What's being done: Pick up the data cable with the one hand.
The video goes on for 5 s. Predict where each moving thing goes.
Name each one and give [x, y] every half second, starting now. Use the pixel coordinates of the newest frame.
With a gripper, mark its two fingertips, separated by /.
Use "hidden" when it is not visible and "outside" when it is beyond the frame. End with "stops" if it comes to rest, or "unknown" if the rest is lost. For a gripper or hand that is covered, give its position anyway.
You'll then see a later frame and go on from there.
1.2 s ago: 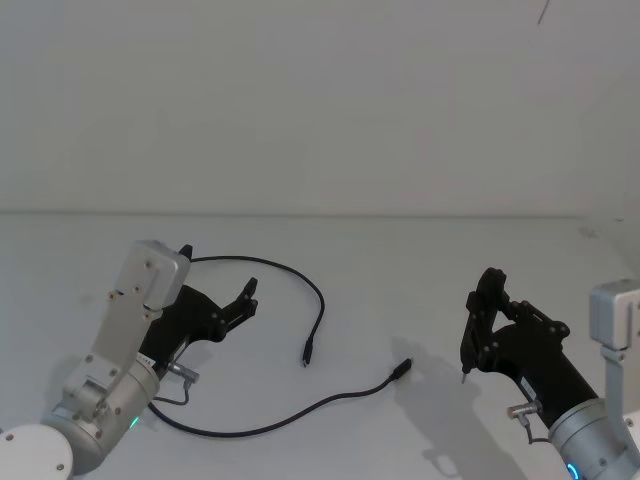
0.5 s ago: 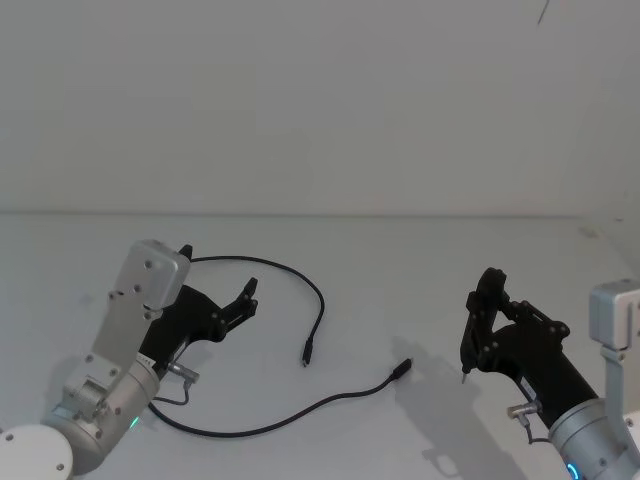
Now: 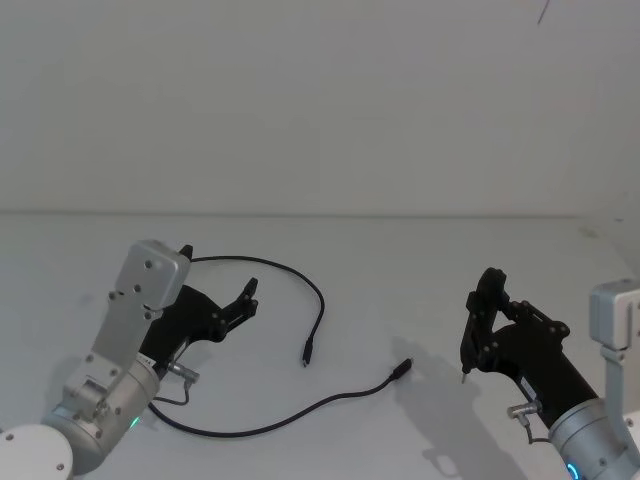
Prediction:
black electric screwdriver: [480, 319] [480, 319] [480, 319] [480, 319] [480, 319] [480, 318] [480, 315] [480, 315] [480, 315] [484, 307] [492, 291]
robot's left gripper: [191, 244]/[254, 278] [214, 259]/[272, 299] [248, 301]/[297, 352] [276, 348]/[320, 402] [299, 371]/[344, 419] [306, 373]/[351, 419] [316, 379]/[360, 423] [324, 384]/[364, 424] [335, 394]/[355, 414] [341, 403]/[344, 406] [346, 394]/[349, 397]
robot's right gripper: [474, 298]/[493, 293] [474, 298]/[493, 293] [474, 298]/[493, 293] [474, 298]/[493, 293] [474, 298]/[493, 293] [474, 298]/[493, 293] [474, 298]/[493, 293] [474, 298]/[493, 293] [474, 298]/[493, 293] [474, 297]/[493, 292] [489, 265]/[509, 261]

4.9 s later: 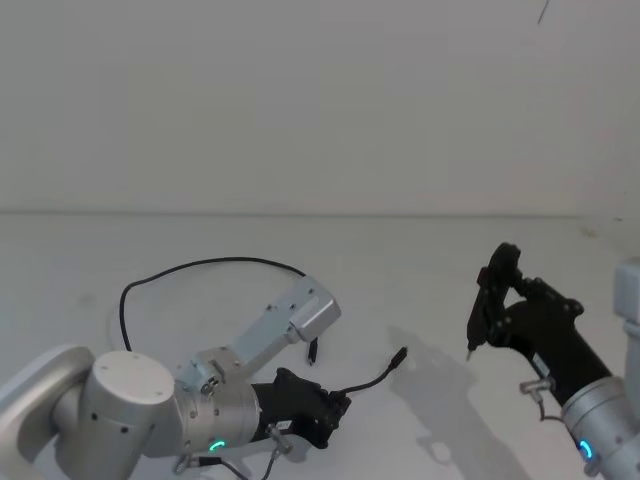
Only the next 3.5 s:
black electric screwdriver: [490, 296] [498, 272] [507, 247] [498, 259] [492, 266] [488, 271] [485, 274] [483, 275]
robot's right gripper: [485, 275]/[504, 271] [506, 224]/[525, 222] [508, 218]/[526, 219] [501, 229]/[518, 231] [495, 236]/[511, 238] [491, 242]/[507, 244] [487, 245]/[503, 247] [484, 245]/[499, 248]

